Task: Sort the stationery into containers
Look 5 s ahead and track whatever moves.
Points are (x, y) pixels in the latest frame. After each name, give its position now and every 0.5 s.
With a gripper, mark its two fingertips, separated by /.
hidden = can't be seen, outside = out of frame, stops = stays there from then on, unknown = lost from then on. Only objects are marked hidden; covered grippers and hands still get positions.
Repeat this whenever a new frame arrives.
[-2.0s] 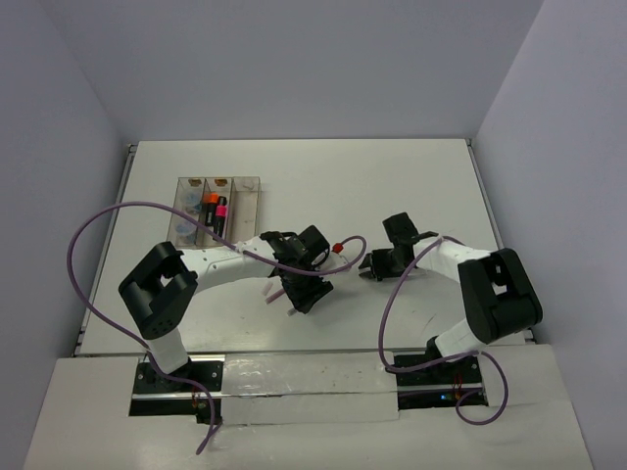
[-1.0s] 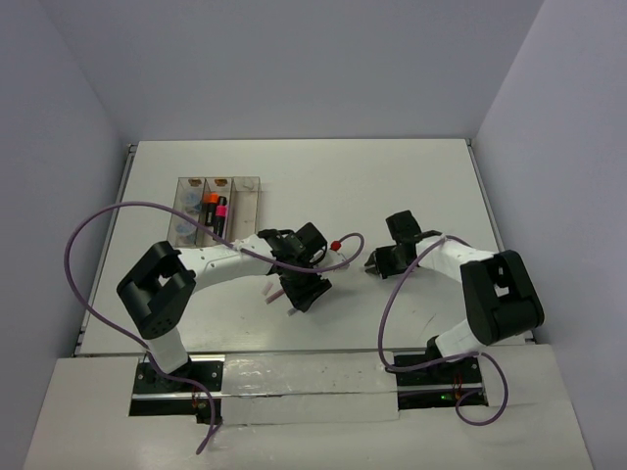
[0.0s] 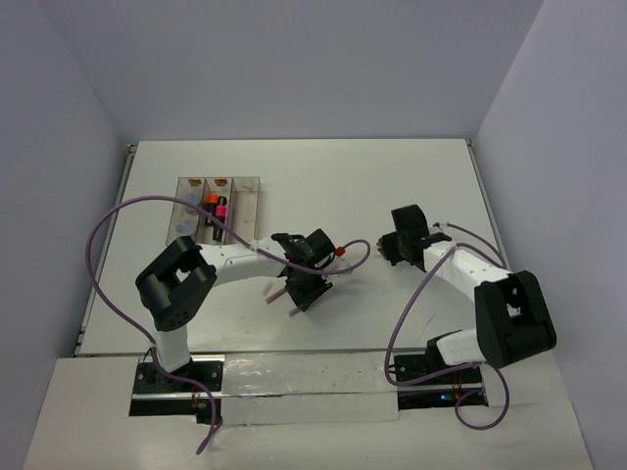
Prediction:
purple pen: (306, 305) (309, 303) (315, 263) (306, 250) (304, 230) (305, 224) stops
clear pen cap: (380, 249) hidden (390, 202) (366, 168) (337, 193) (325, 197) stops
robot's left gripper: (303, 305)/(305, 309) (306, 307)/(306, 307) (315, 264)/(315, 264) (304, 252)/(304, 252) (303, 233)/(303, 233) (304, 228)/(304, 228) stops
robot's right gripper: (380, 246)/(381, 248) (391, 224)/(392, 226) (396, 197)/(397, 199) (362, 167)/(364, 167) (336, 190)/(338, 189) (325, 196)/(326, 195) stops

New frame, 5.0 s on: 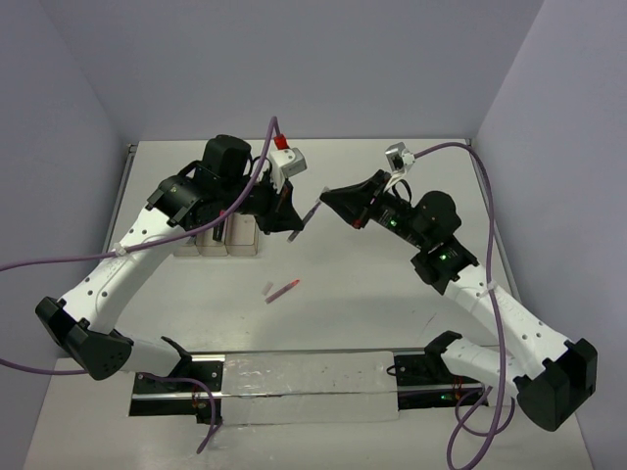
purple pen: (304, 221) (303, 217) (306, 214) (307, 211) (307, 215) (315, 241) (318, 264) (322, 270) (323, 272) (322, 264) (315, 254)
clear pen cap: (322, 194) (321, 193) (322, 191) (322, 189) (323, 193) (329, 225) (333, 252) (337, 261) (337, 260) (336, 253) (329, 241)
robot's left gripper: (304, 225)/(304, 225) (303, 219)/(303, 219) (307, 215)/(307, 215) (307, 212)/(307, 212) (307, 217)/(307, 217) (312, 243)/(312, 243) (317, 265)/(317, 265) (319, 269)/(323, 274) (327, 274)/(327, 274) (329, 267)/(329, 267) (322, 253)/(322, 253)
robot's right gripper: (322, 193)/(324, 192) (319, 193)/(321, 192) (321, 190)/(322, 189) (321, 189)/(323, 188) (322, 194)/(323, 194) (330, 226)/(331, 227) (333, 249)/(334, 250) (338, 260)/(340, 261) (339, 260)/(340, 261) (339, 253)/(340, 253) (331, 240)/(332, 240)

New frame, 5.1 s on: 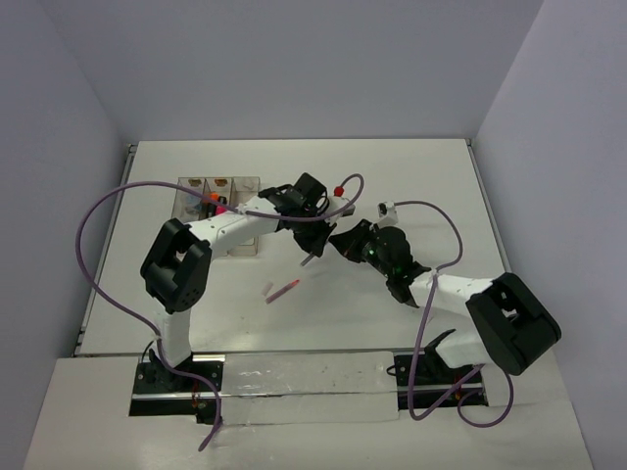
purple pen: (313, 253) (309, 248) (306, 241) (305, 231) (319, 209) (300, 181) (263, 186) (243, 207) (243, 219) (244, 225) hidden
clear pen cap: (328, 239) (323, 235) (319, 229) (317, 217) (330, 194) (306, 164) (266, 168) (244, 186) hidden (246, 211) hidden
robot's left gripper: (321, 253)/(321, 253) (315, 247)/(315, 247) (311, 240)/(311, 240) (309, 236)/(309, 236) (324, 213)/(324, 213) (314, 185)/(314, 185) (249, 175)/(249, 175) (246, 212)/(246, 212) (241, 217)/(250, 217) (242, 199)/(252, 201) (281, 266)/(290, 279)
robot's right gripper: (330, 239)/(331, 239) (322, 233)/(324, 233) (318, 226)/(319, 227) (314, 223)/(315, 224) (301, 247)/(305, 248) (328, 237)/(333, 237) (336, 242)/(342, 241) (337, 242)/(344, 241) (339, 242)/(345, 241) (340, 241)/(347, 241) (344, 241)/(352, 241)

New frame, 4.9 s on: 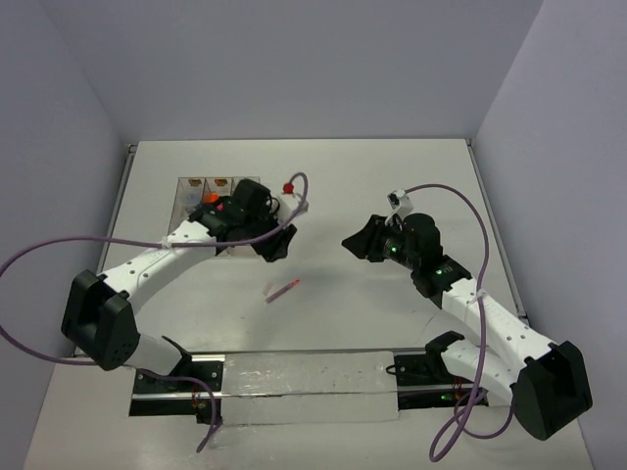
pink pen with orange tip: (282, 291) (282, 291) (282, 290) (285, 290) (292, 299) (291, 297) (291, 297) (291, 297) (256, 268) (218, 237) (180, 207)
robot's left gripper: (277, 244)/(286, 255) (283, 281)/(291, 295) (281, 285)/(286, 294) (288, 291)/(288, 291) (293, 294)/(297, 301) (293, 296)/(294, 298) (292, 299)/(292, 300) (294, 298)/(294, 298) (295, 288)/(295, 288) (258, 217)/(258, 217) (181, 202)/(181, 202)
robot's right gripper: (343, 241)/(351, 241) (345, 240)/(353, 240) (346, 241)/(354, 242) (350, 243)/(359, 244) (355, 242)/(365, 242) (361, 239)/(370, 240) (366, 237)/(375, 237) (369, 235)/(379, 235) (379, 231)/(388, 233) (341, 243)/(352, 246) (250, 266)/(265, 269)

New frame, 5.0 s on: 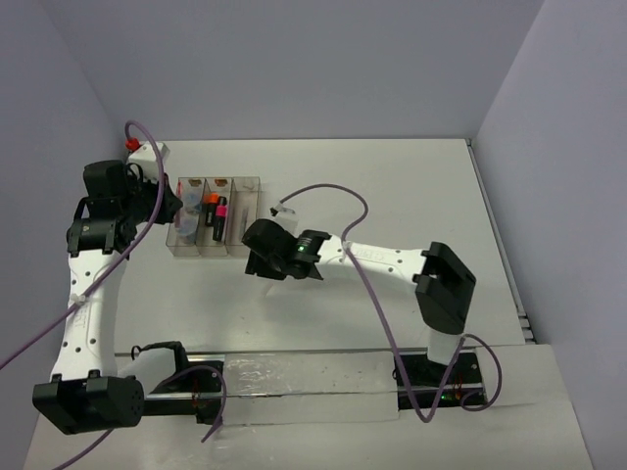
pink pen with orange tip: (177, 205) (179, 210) (180, 210) (182, 210) (183, 210) (185, 210) (187, 210) (189, 210) stops
pinkish translucent pen cap: (267, 288) (268, 288) (268, 289) (268, 289) hidden hidden hidden hidden hidden (312, 295) (312, 292)
robot's left gripper: (180, 202)/(180, 202) (181, 206)/(181, 206) (183, 206)/(183, 206) (184, 206)/(184, 206) (185, 206)/(185, 206) (186, 207)/(186, 207) (188, 207)/(188, 207) (190, 207)/(190, 207) (193, 208)/(193, 208) stops
robot's right gripper: (249, 267)/(264, 270) (256, 284)/(271, 288) (265, 282)/(277, 286) (268, 284)/(271, 285) (280, 282)/(283, 280) (315, 286)/(316, 282) (307, 291)/(306, 288) (306, 296)/(303, 289) (306, 298)/(304, 289) (288, 235)/(311, 219) (312, 259)/(328, 282)

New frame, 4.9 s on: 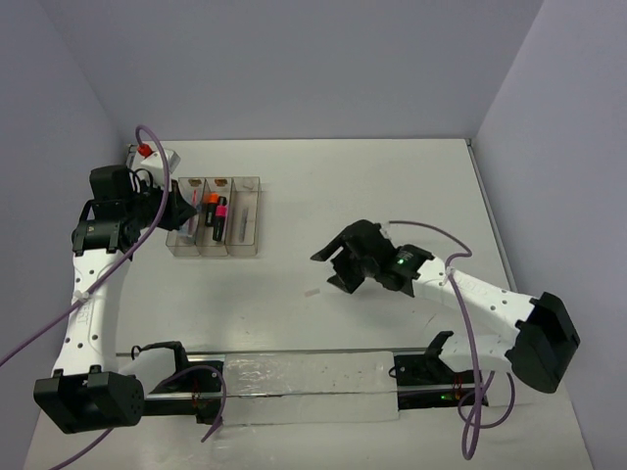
pink pen with orange tip: (192, 212) (193, 214) (194, 215) (196, 217) (205, 228) (213, 241) (215, 236) (216, 230) stops
pinkish translucent pen cap: (312, 292) (312, 292) (313, 292) (313, 281) hidden hidden hidden (226, 203) stops
robot's left gripper: (195, 209)/(195, 209) (196, 210)/(196, 210) (196, 211)/(196, 211) (197, 211)/(197, 211) (216, 217)/(216, 217) (217, 240)/(217, 240) (218, 233)/(218, 233) (219, 226)/(219, 226) stops
robot's right gripper: (314, 256)/(330, 277) (302, 283)/(314, 302) (311, 290)/(316, 299) (317, 283)/(319, 285) (290, 189)/(293, 189) (245, 184)/(247, 182) (235, 191)/(236, 189) (227, 201)/(228, 200) stops

